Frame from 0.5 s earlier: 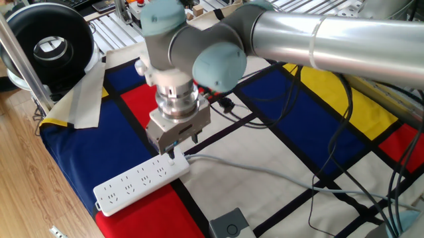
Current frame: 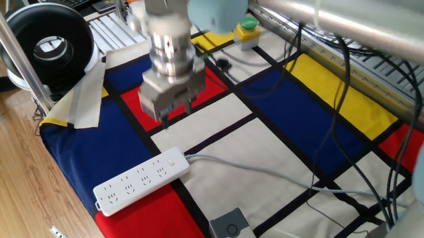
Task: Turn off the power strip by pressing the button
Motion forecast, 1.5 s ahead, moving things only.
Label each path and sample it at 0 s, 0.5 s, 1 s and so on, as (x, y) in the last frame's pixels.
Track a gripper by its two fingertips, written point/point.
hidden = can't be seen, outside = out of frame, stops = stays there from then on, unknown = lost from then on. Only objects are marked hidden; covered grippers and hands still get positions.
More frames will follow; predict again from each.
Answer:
gripper: (167, 129)/(188, 115) (167, 110)/(180, 101) (161, 104)/(174, 95) (161, 102)/(175, 93)

